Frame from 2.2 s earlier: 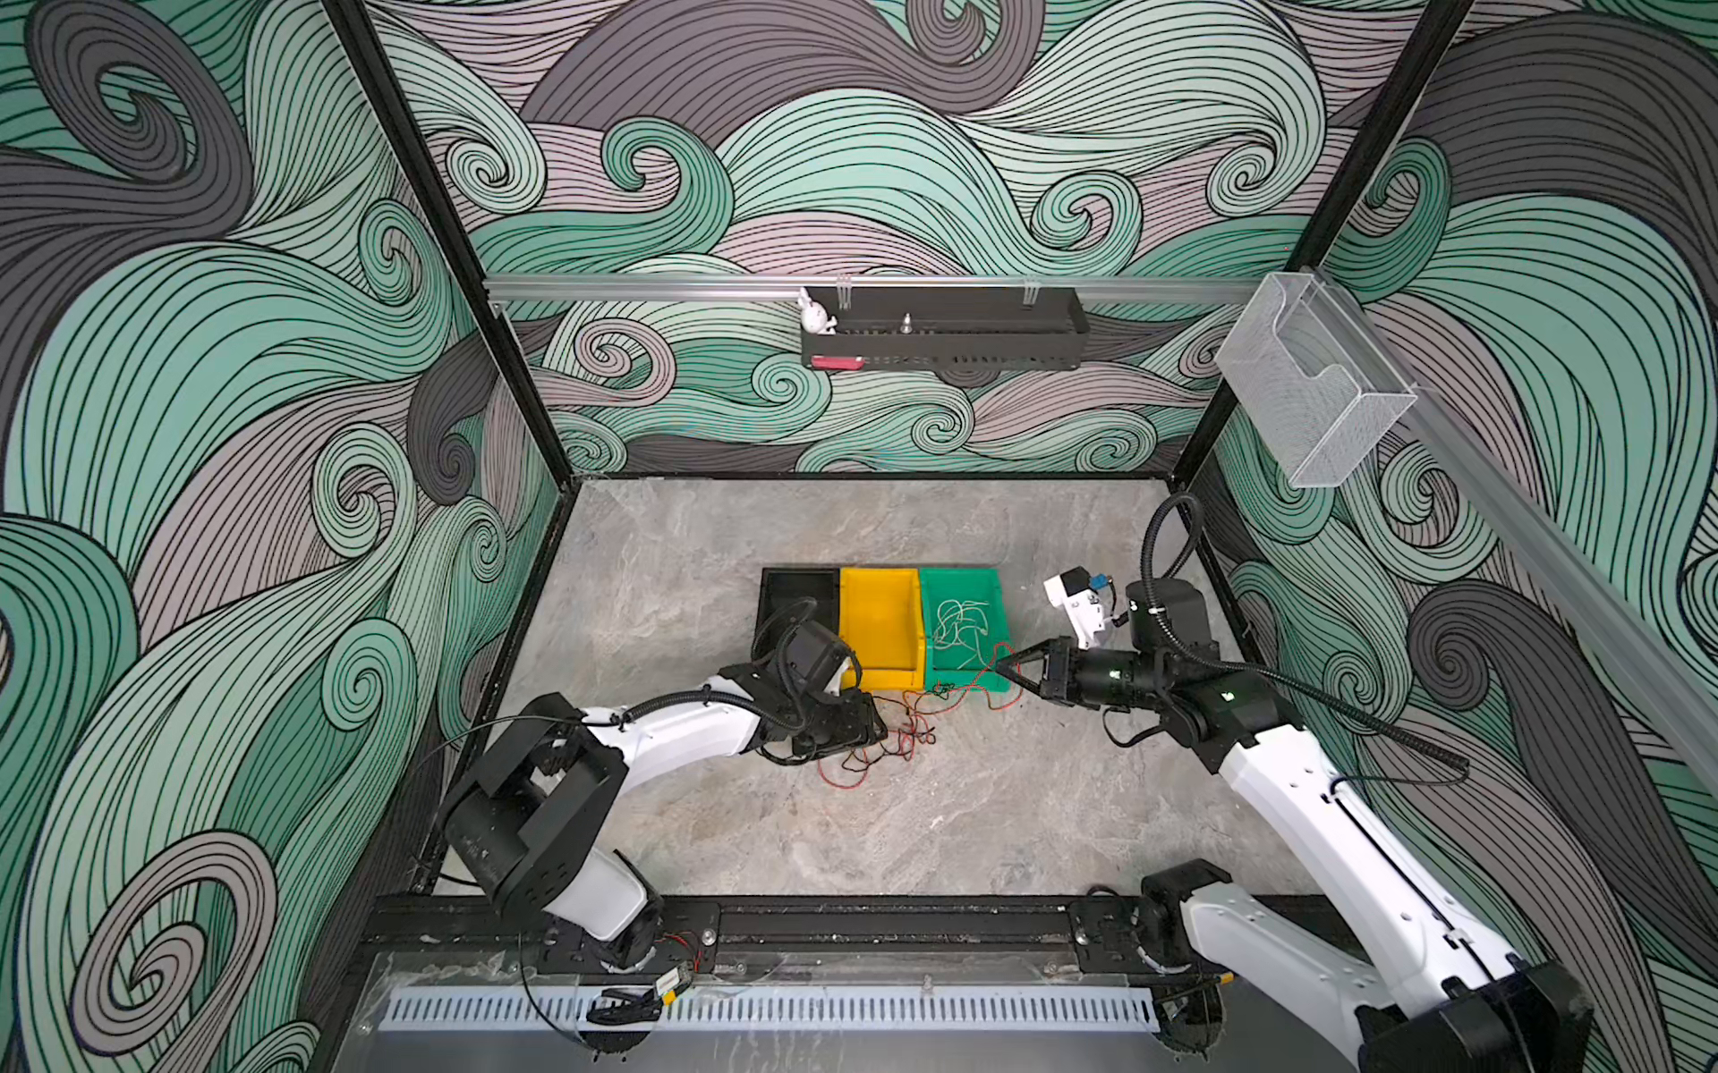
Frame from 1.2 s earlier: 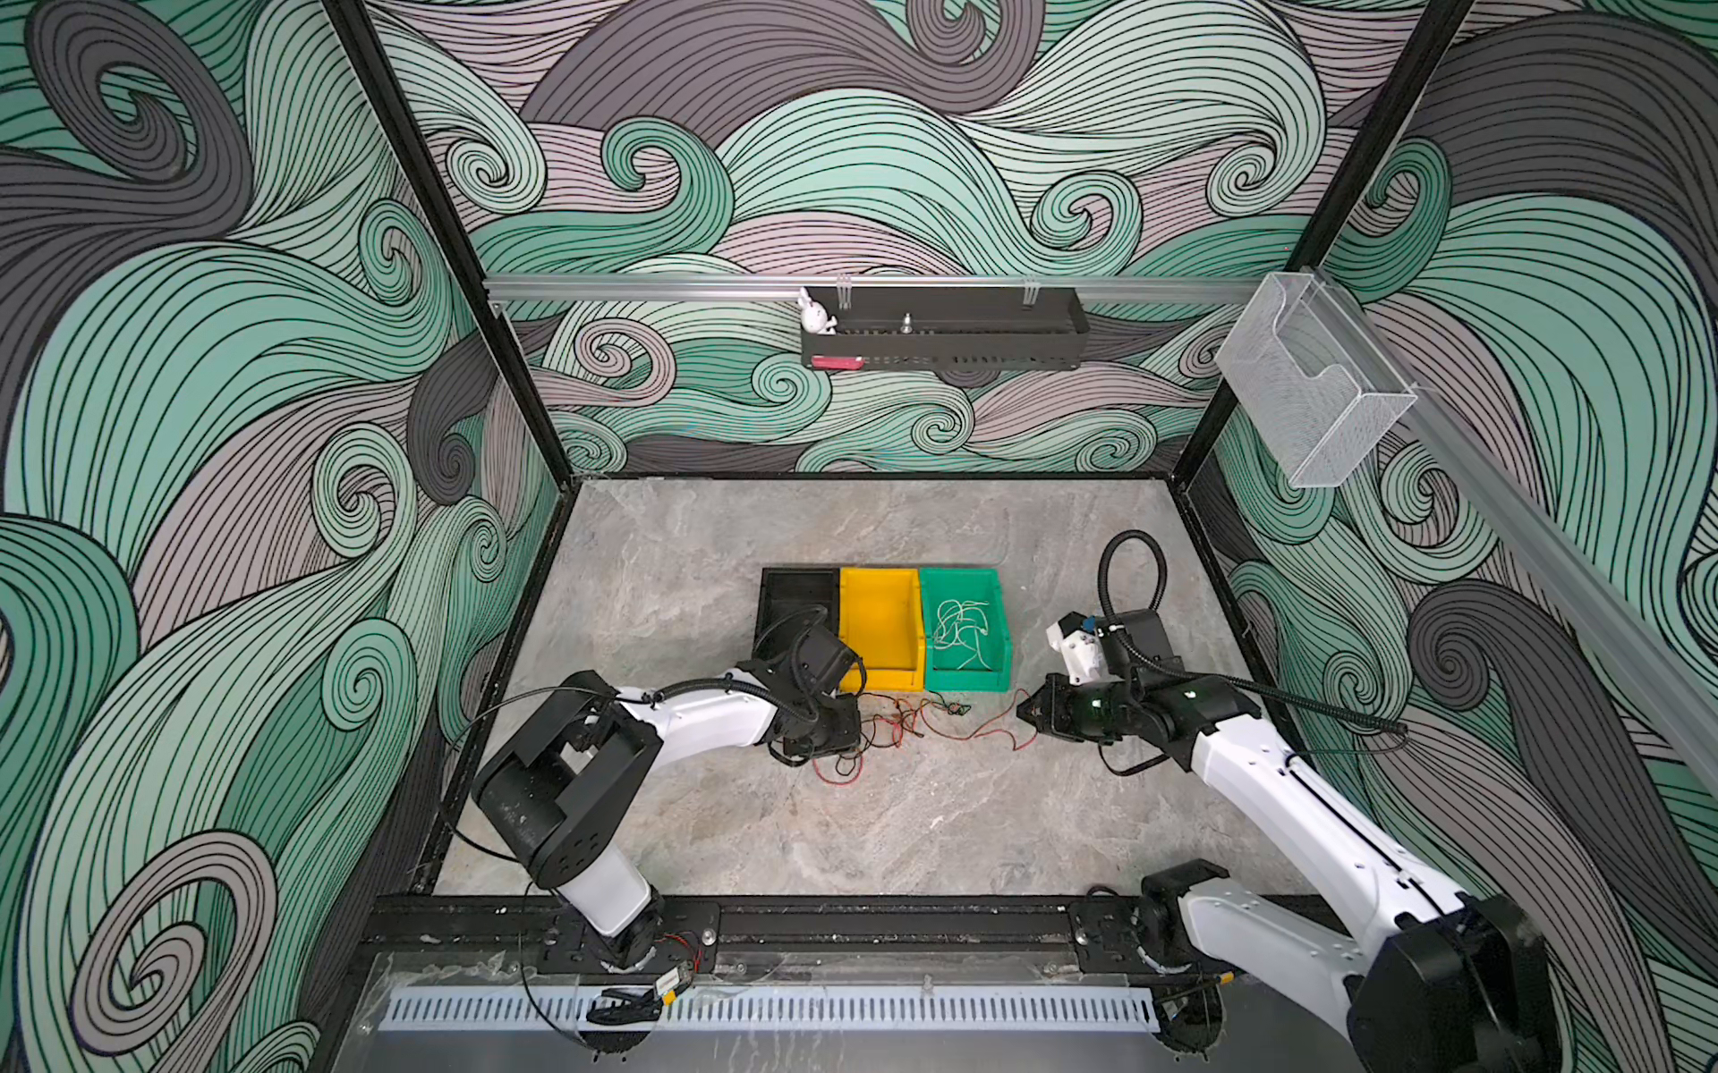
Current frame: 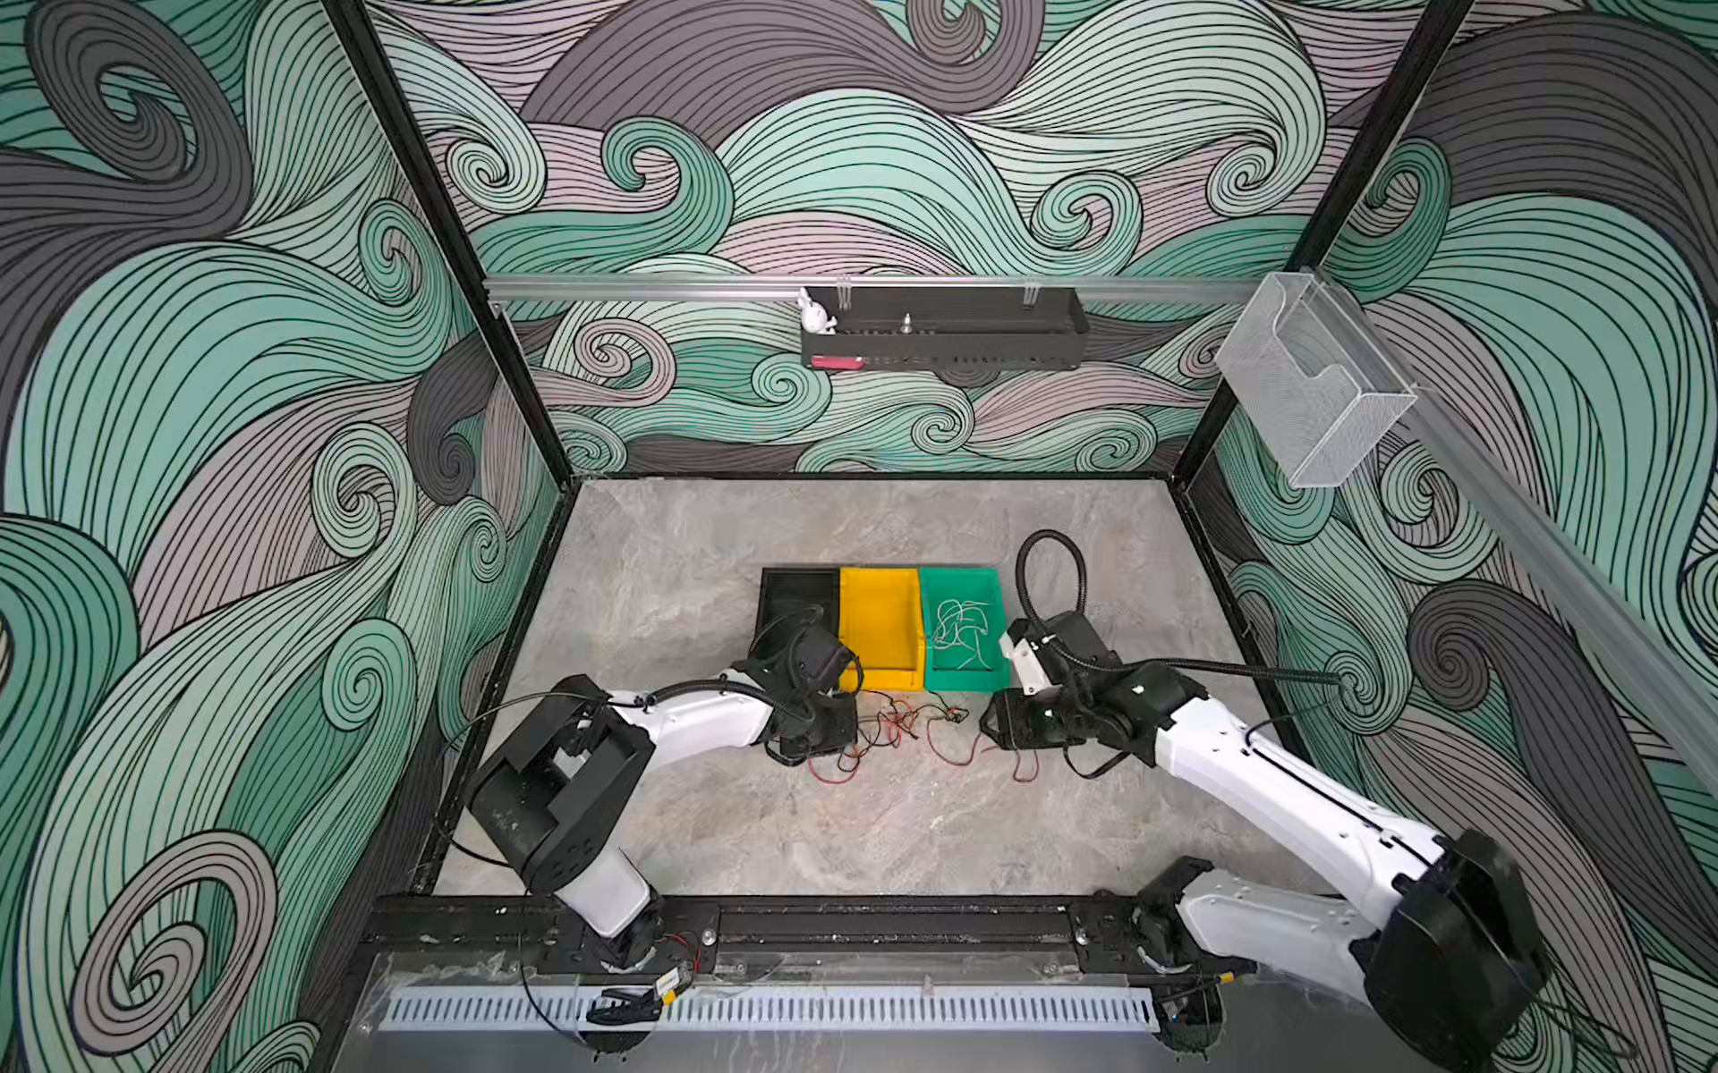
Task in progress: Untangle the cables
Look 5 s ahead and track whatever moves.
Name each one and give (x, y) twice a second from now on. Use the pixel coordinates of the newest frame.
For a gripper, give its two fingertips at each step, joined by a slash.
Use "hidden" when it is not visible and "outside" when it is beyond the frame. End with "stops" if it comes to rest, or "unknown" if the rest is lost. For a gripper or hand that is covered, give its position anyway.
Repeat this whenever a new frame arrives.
red cable: (977, 743) (977, 748) (992, 761) (1038, 779) (1061, 770) (1051, 769) (1012, 776) (974, 784) (957, 759) (934, 697) (887, 627)
robot's left gripper: (846, 742)/(847, 742) (844, 747)/(845, 747) (840, 746)/(840, 746) (817, 752)/(817, 752) (797, 752)/(798, 752) (789, 754)/(790, 754) (796, 748)/(796, 748) (799, 748)/(800, 748) (800, 749)/(800, 748) stops
robot's right gripper: (981, 727)/(1008, 726) (925, 741)/(949, 739) (934, 752)/(937, 751) (985, 751)/(985, 751) (1028, 719)/(1029, 720) (1019, 720)/(1019, 720) (951, 760)/(951, 761) (921, 750)/(921, 750) (919, 716)/(919, 716) (905, 632)/(905, 632) (861, 580)/(862, 580)

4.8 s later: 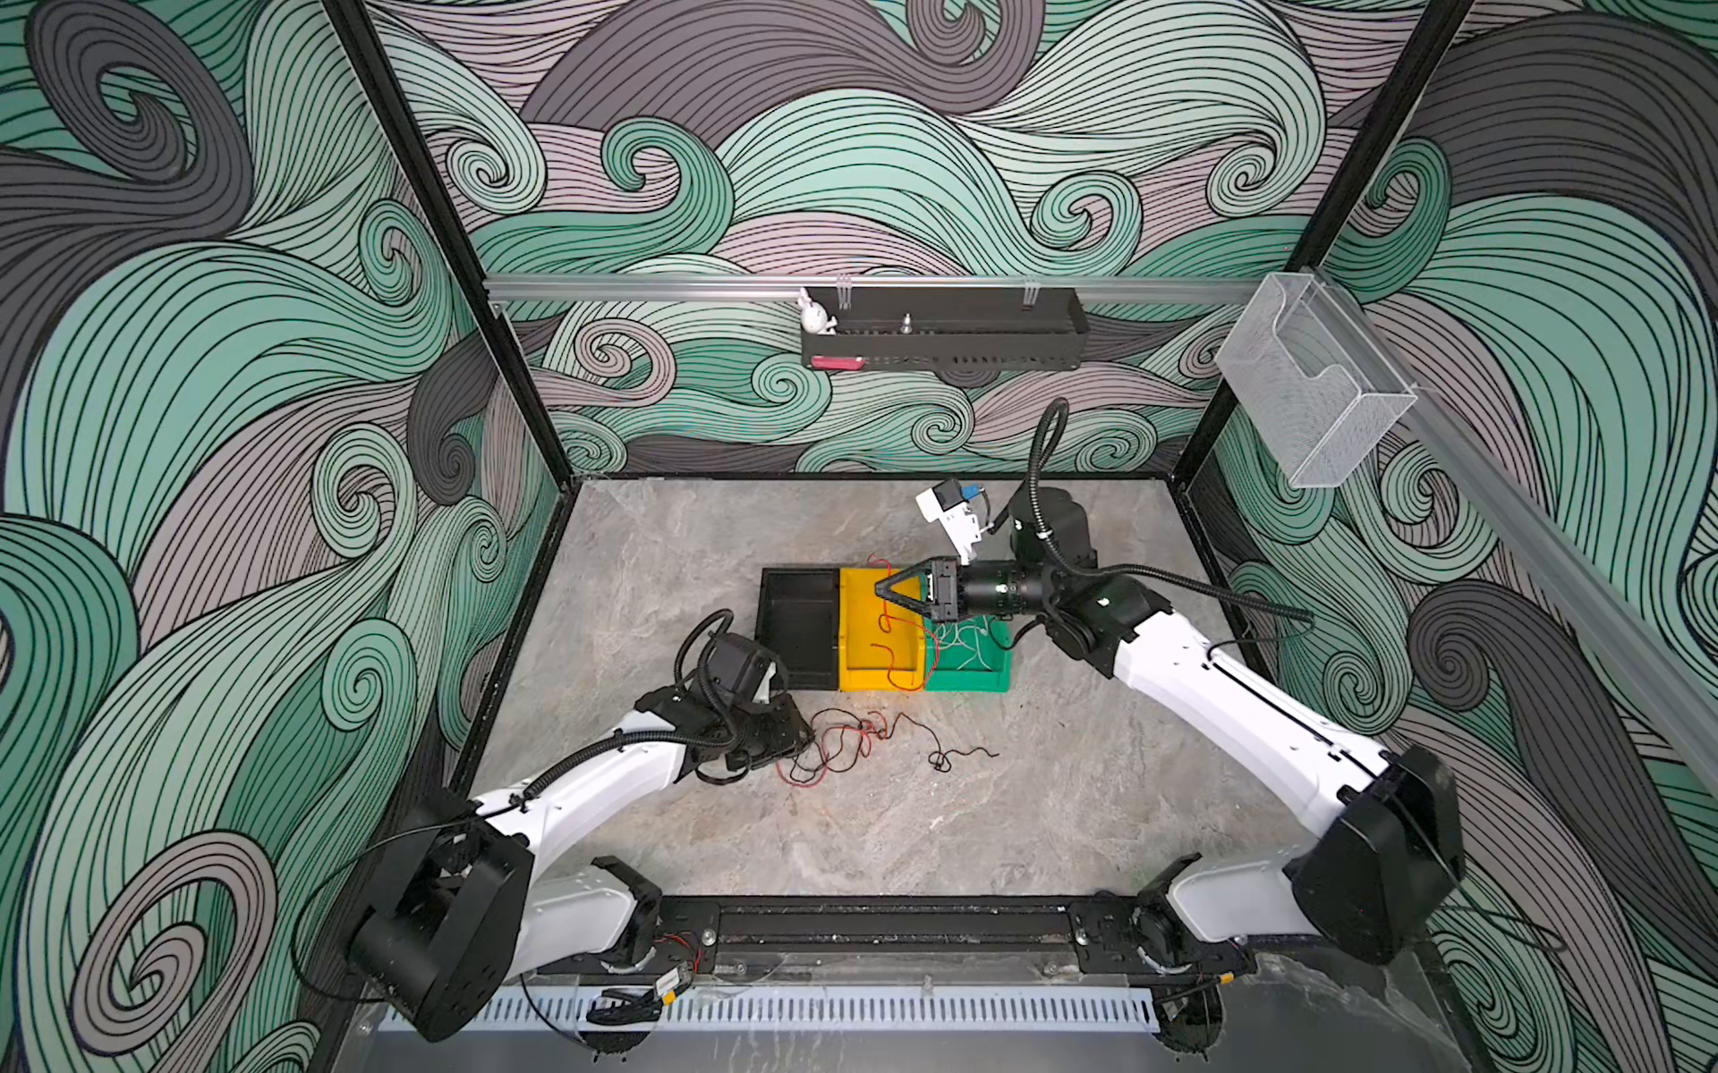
red cable: (897, 638) (867, 604) (842, 610) (800, 615) stops
robot's left gripper: (793, 744)/(812, 736) (779, 748)/(799, 739) (769, 756)/(789, 746) (763, 764)/(783, 754) (761, 766)/(781, 757) (761, 767)/(781, 756) (762, 764)/(781, 754) (759, 764)/(779, 754) (770, 763)/(797, 748) (805, 766)/(833, 753) (816, 756)/(843, 744)
robot's right gripper: (876, 589)/(876, 588) (844, 576)/(844, 576) (807, 565)/(808, 565) (759, 557)/(760, 557) (774, 584)/(774, 584) (796, 621)/(797, 621) (795, 634)/(804, 629) (802, 618)/(818, 610) (867, 687)/(886, 677) (872, 707)/(883, 703) (886, 727)/(886, 727)

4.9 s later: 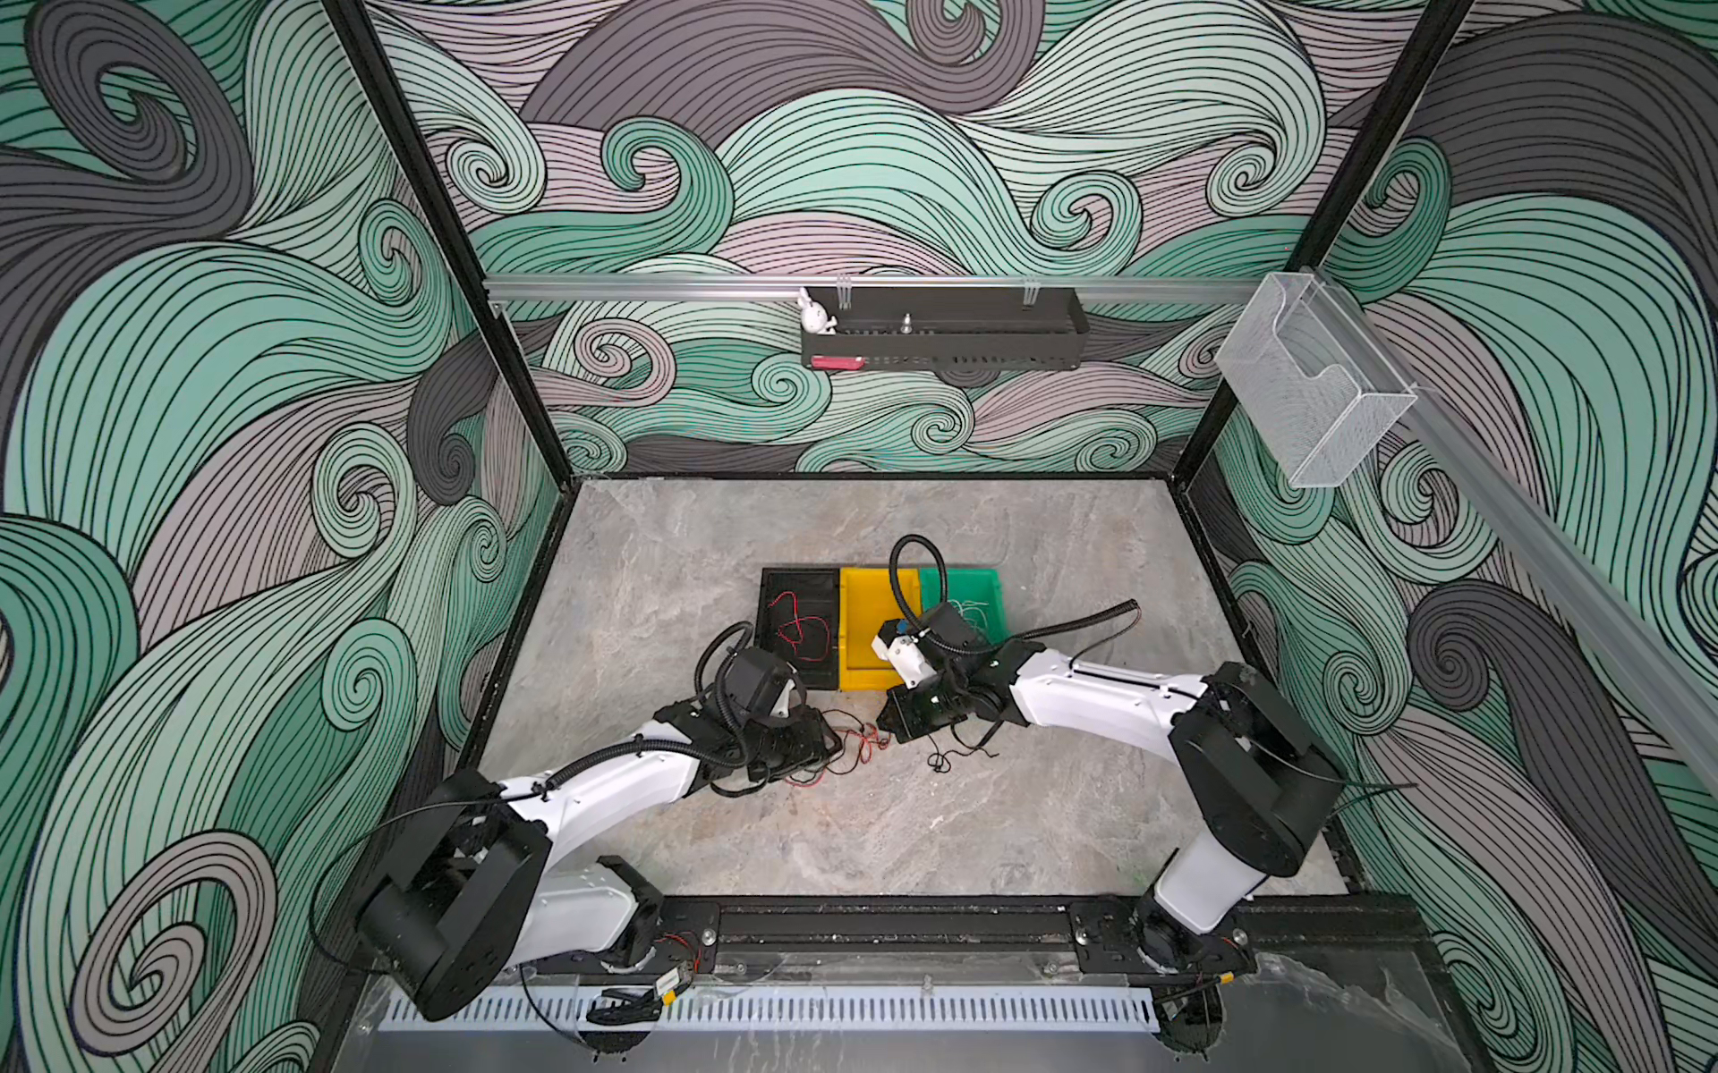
red cable: (835, 746) (848, 754) (862, 762) (873, 766) (880, 763) (888, 760) (893, 756) (897, 751) (894, 756) (897, 748) (899, 740)
black cable: (872, 746) (871, 752) (870, 758) (869, 761) (867, 759) (865, 757) (856, 763) (843, 774) stops
robot's left gripper: (813, 758)/(841, 746) (823, 753)/(848, 742) (833, 764)/(860, 756) (848, 778)/(871, 772) (863, 772)/(864, 771) (848, 769)/(849, 768) (828, 773)/(829, 773) (806, 771)/(807, 771) (796, 777)/(807, 773) (794, 778)/(819, 770) (815, 764)/(844, 757)
robot's right gripper: (881, 724)/(882, 724) (897, 737)/(898, 737) (909, 745)/(909, 745) (905, 757)/(906, 757) (913, 754)/(914, 753) (956, 747)/(957, 747) (985, 743)/(985, 743) (1015, 719)/(1016, 719) (1012, 725)/(1012, 725) (1008, 714)/(1009, 714) (991, 705)/(991, 705)

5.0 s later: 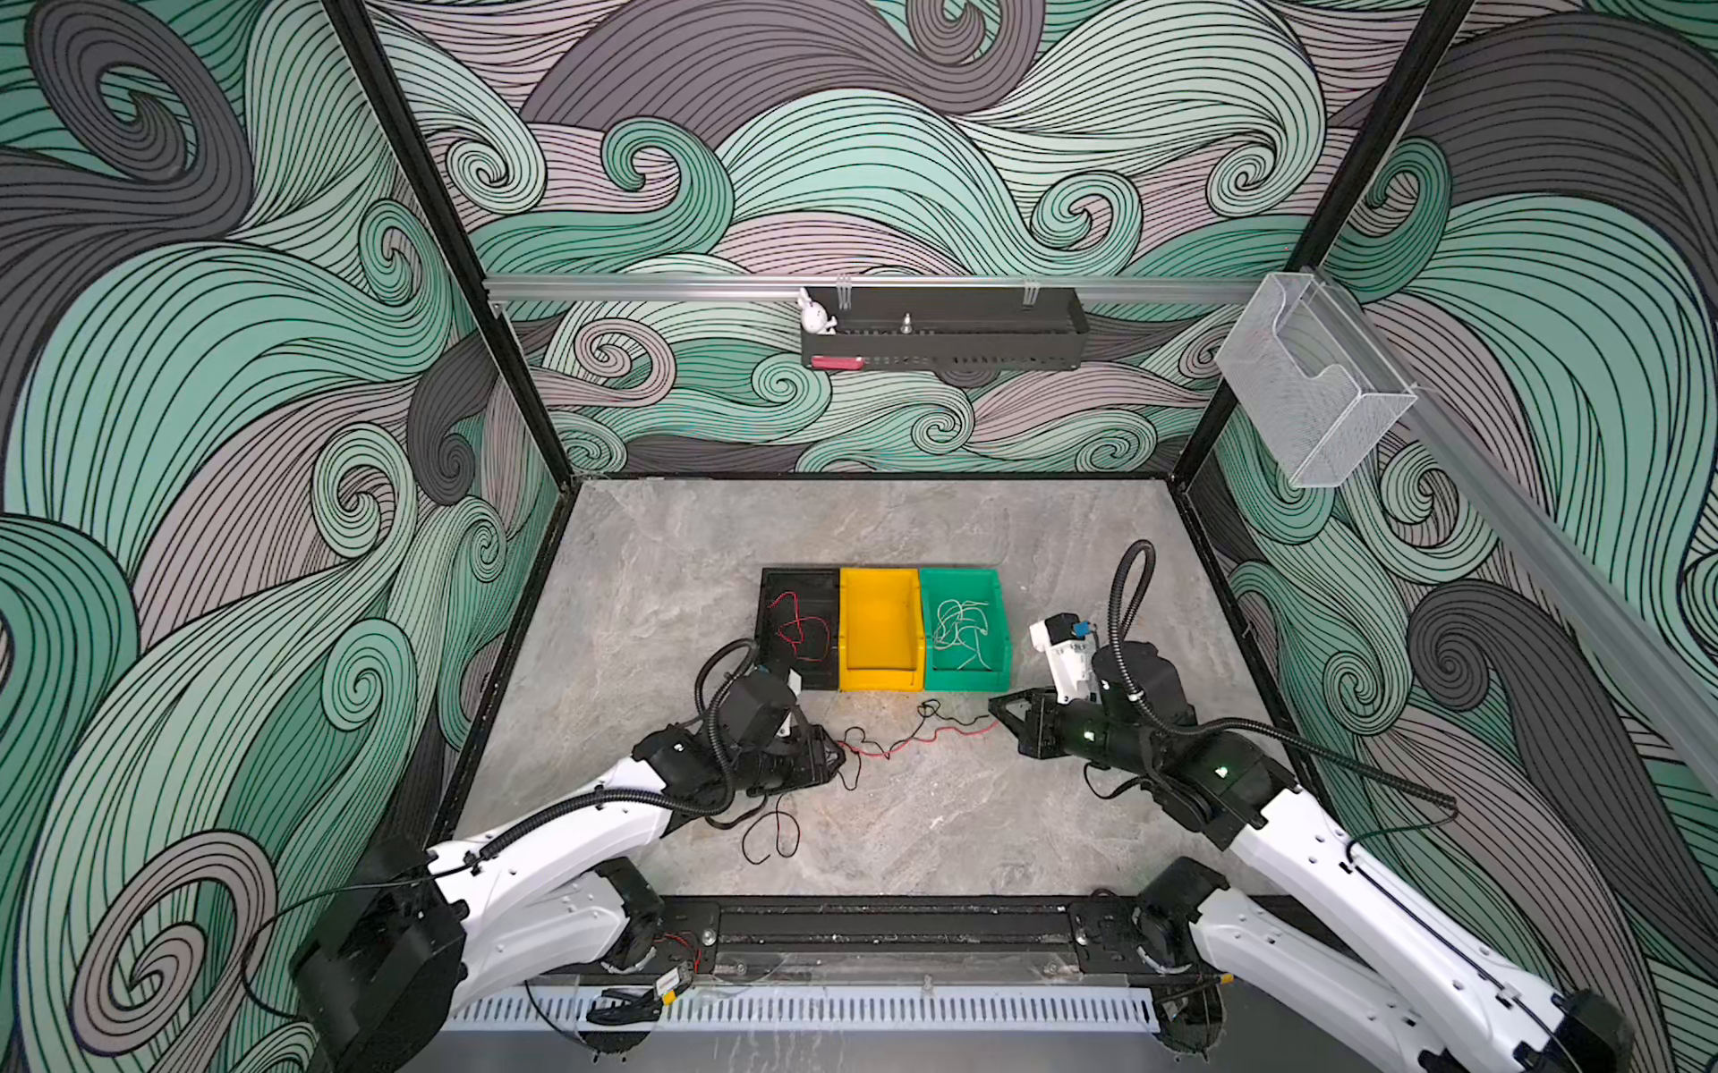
black cable: (835, 770) (846, 765) (846, 765) (846, 765) (858, 756) (854, 751) (851, 743) (855, 734) stops
robot's left gripper: (815, 764)/(844, 757) (834, 755)/(860, 749) (849, 764)/(878, 763) (866, 766)/(871, 766) (837, 754)/(838, 754) (782, 744)/(783, 744) (741, 746)/(742, 746) (745, 750)/(780, 745) (810, 729)/(844, 736) (866, 711)/(896, 737) (865, 699)/(885, 717)
robot's right gripper: (991, 705)/(991, 705) (997, 700)/(998, 700) (991, 692)/(991, 692) (991, 690)/(991, 690) (1049, 690)/(1049, 690) (1085, 696)/(1086, 696) (1097, 698)/(1098, 699) (1051, 692)/(1052, 692) (1040, 682)/(1041, 682) stops

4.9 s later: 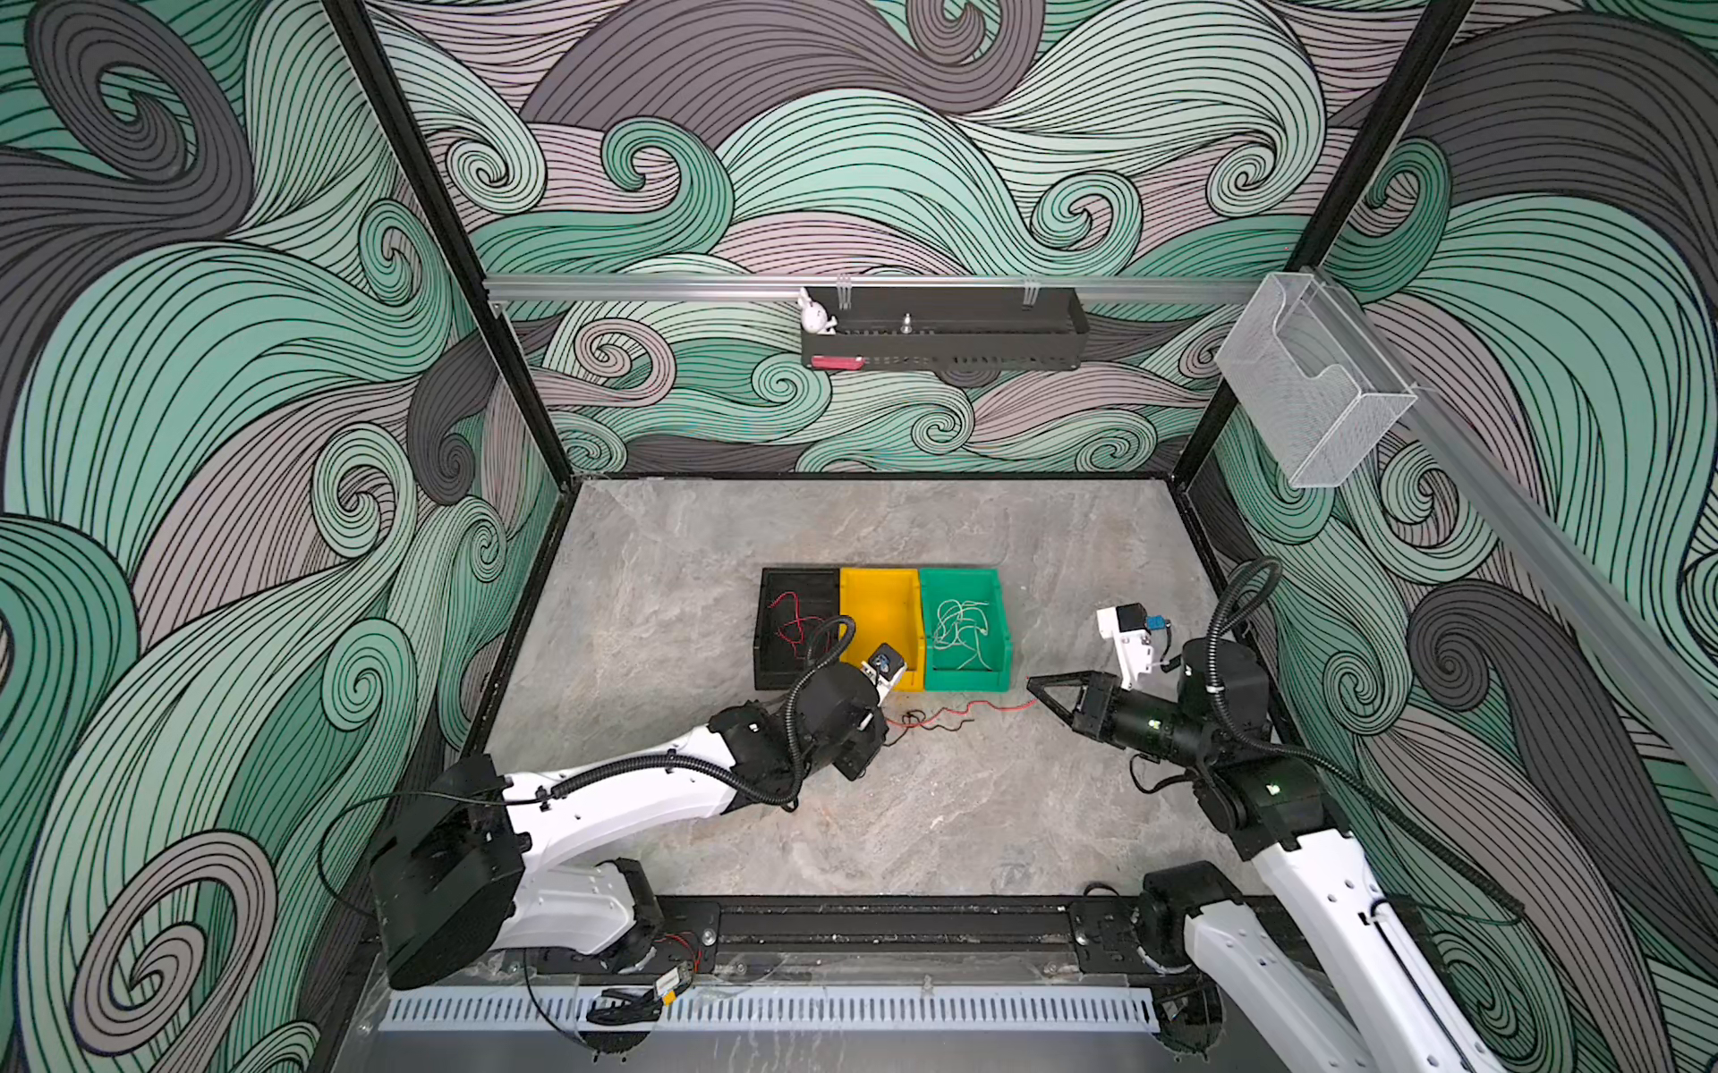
red cable: (907, 722) (907, 716) (907, 713) (907, 711) (910, 712) (913, 713) (918, 712) (942, 703) stops
black cable: (864, 732) (870, 732) (871, 732) (872, 732) (872, 732) (872, 732) (872, 730) (866, 728) (851, 725) (839, 721) (831, 721)
robot's left gripper: (859, 701)/(883, 723) (890, 706)/(896, 712) (893, 705)/(908, 724) (874, 690)/(891, 713) (845, 714)/(862, 733) (843, 713)/(863, 729) (851, 721)/(865, 731) (849, 716)/(850, 716) (796, 696)/(797, 696) (719, 687)/(720, 687) (737, 699)/(765, 701)
robot's right gripper: (1029, 684)/(1030, 684) (1026, 684)/(1027, 684) (1023, 682)/(1024, 682) (1019, 680)/(1019, 680) (1029, 678)/(1030, 678) (1032, 676)/(1033, 677) (1033, 679)/(1034, 679) (1065, 672)/(1065, 672) (1122, 672)/(1122, 673) (1145, 677)/(1146, 677) (1119, 668)/(1119, 669)

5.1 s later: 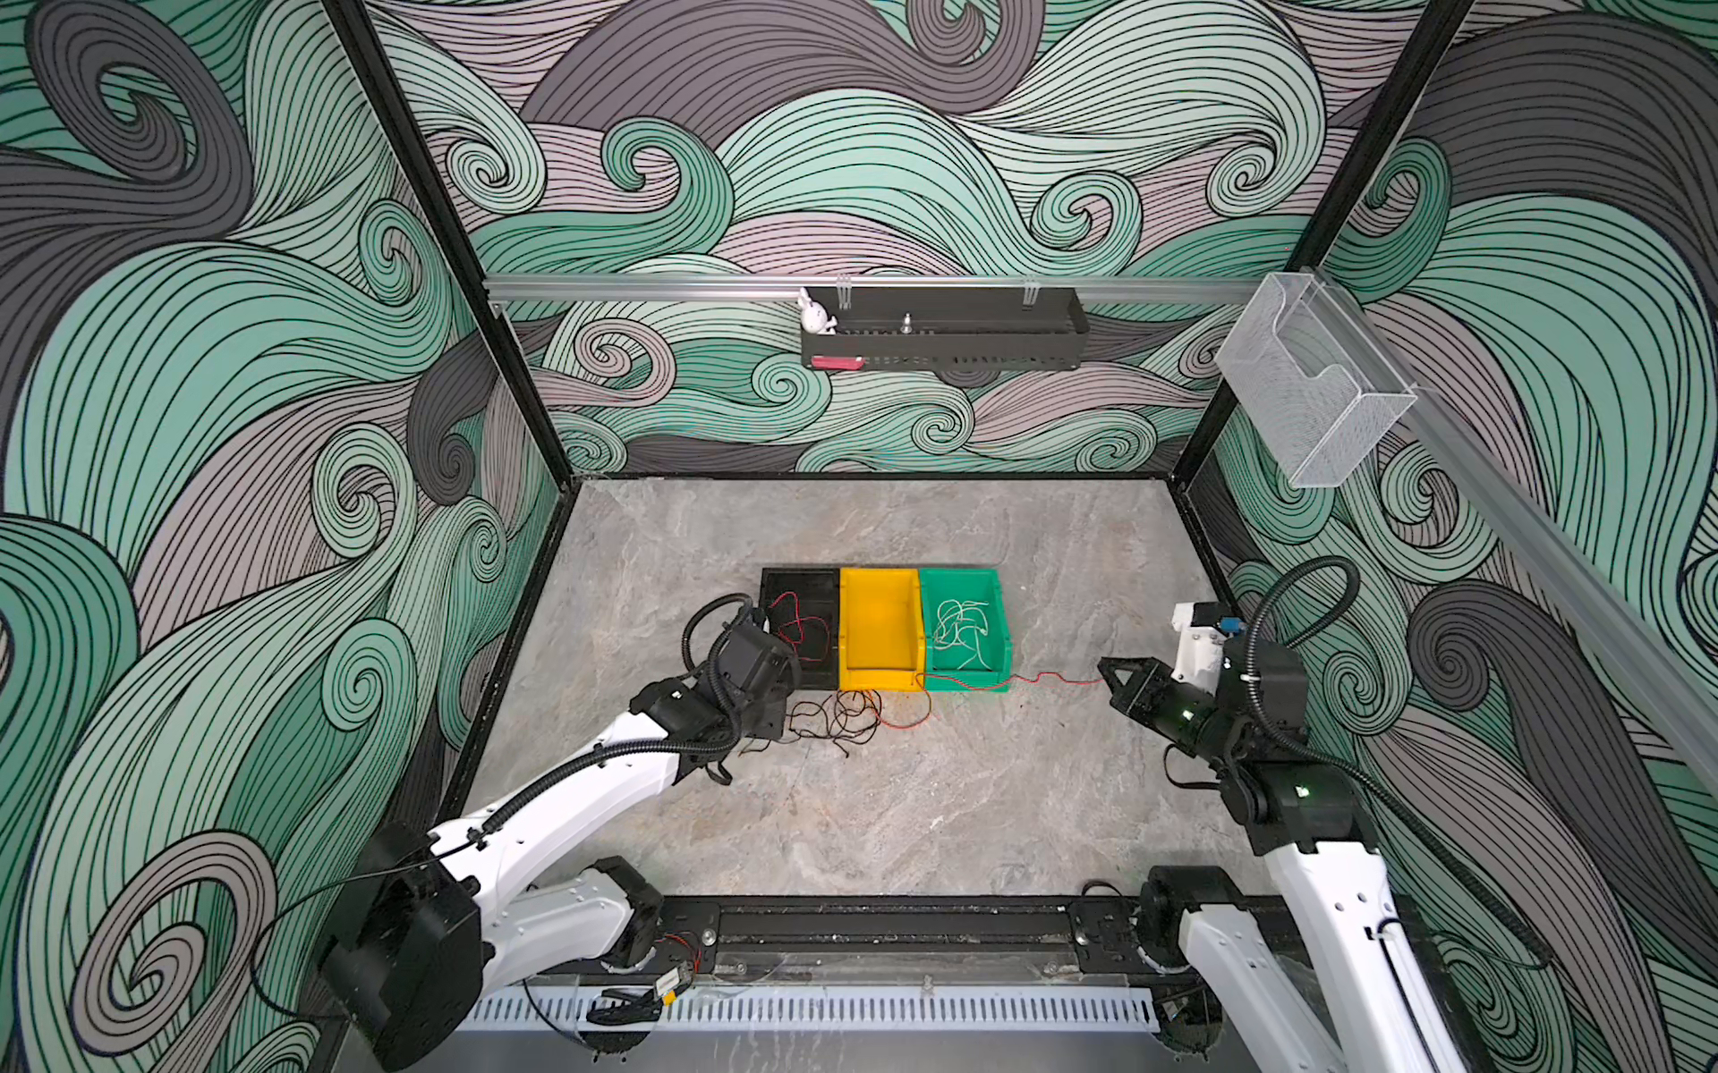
red cable: (950, 695) (940, 687) (934, 687) (926, 676) (918, 665) (902, 646) (886, 626) (877, 618) (871, 613) stops
robot's left gripper: (743, 695)/(777, 698) (832, 682)/(866, 701) (868, 669)/(899, 695) (893, 683)/(906, 697) (896, 682)/(896, 683) (896, 657)/(896, 657) (892, 636)/(892, 637) (880, 629)/(881, 630) (872, 624)/(873, 624) stops
robot's right gripper: (1102, 663)/(1103, 663) (1063, 643)/(1063, 643) (1046, 643)/(1046, 644) (1037, 645)/(1037, 646) (1032, 646)/(1037, 652) (1013, 683)/(1026, 692) (913, 727)/(932, 732) (888, 721)/(907, 723) (867, 721)/(883, 720) (851, 732)/(868, 730) (869, 722)/(870, 722)

